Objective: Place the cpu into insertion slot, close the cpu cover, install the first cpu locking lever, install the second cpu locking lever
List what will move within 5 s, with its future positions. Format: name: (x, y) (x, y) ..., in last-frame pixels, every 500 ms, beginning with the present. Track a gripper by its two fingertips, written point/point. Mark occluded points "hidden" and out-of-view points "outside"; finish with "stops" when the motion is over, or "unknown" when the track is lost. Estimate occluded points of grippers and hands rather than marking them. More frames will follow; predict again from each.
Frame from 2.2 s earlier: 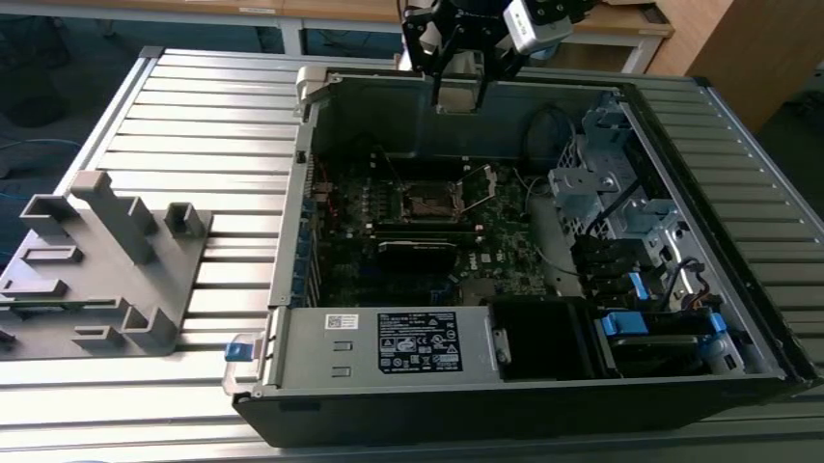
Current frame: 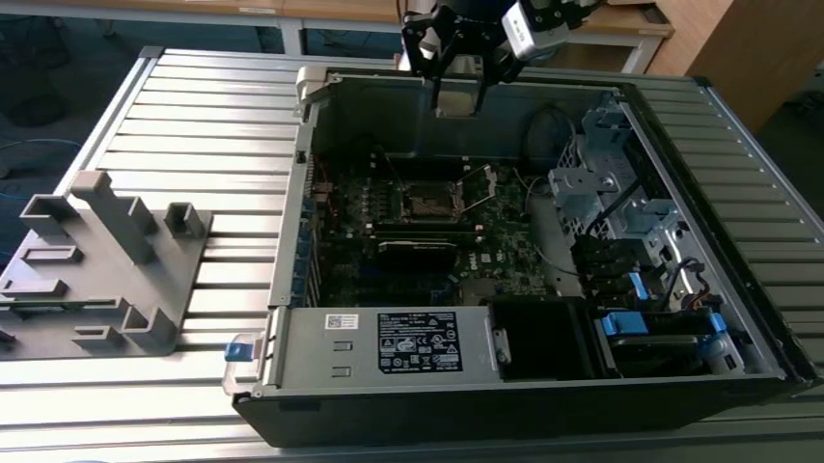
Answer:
square silver CPU: (456, 103) (455, 104) (455, 106) (454, 108) (452, 114) (450, 120) (447, 125) (445, 131) (443, 137) (441, 143) (439, 148)
gripper: (472, 113)/(436, 112) (472, 113)/(436, 112) (472, 113)/(436, 112) (471, 116)/(436, 116) (469, 122)/(434, 121) (466, 127)/(431, 127) (464, 133)/(430, 132) (462, 138)/(428, 138) (460, 144)/(427, 143) (458, 149)/(425, 149) (456, 154)/(423, 154)

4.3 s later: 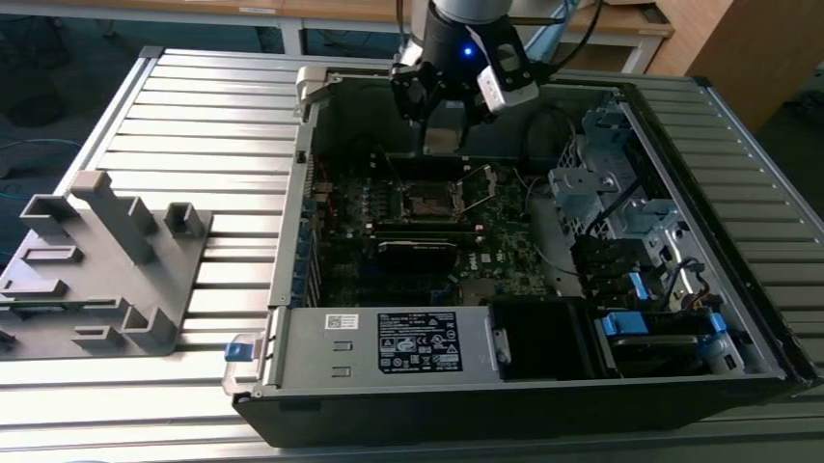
square silver CPU: (442, 141) (440, 146) (439, 149) (439, 150) (438, 151) (438, 152) stops

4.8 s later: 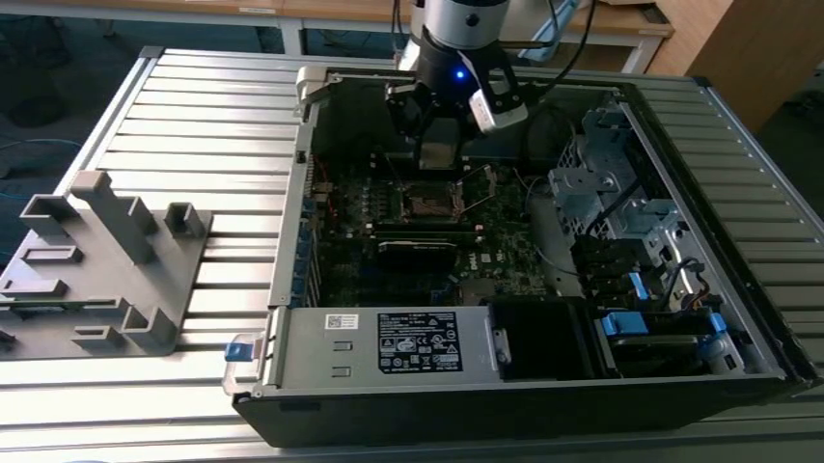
square silver CPU: (436, 156) (435, 160) (433, 164) (431, 168) (430, 173) (429, 179) (429, 182) stops
gripper: (455, 160)/(422, 160) (452, 164)/(420, 164) (451, 168)/(420, 168) (450, 173)/(418, 173) (448, 177)/(417, 177) (447, 181)/(416, 181) (447, 185)/(416, 185) stops

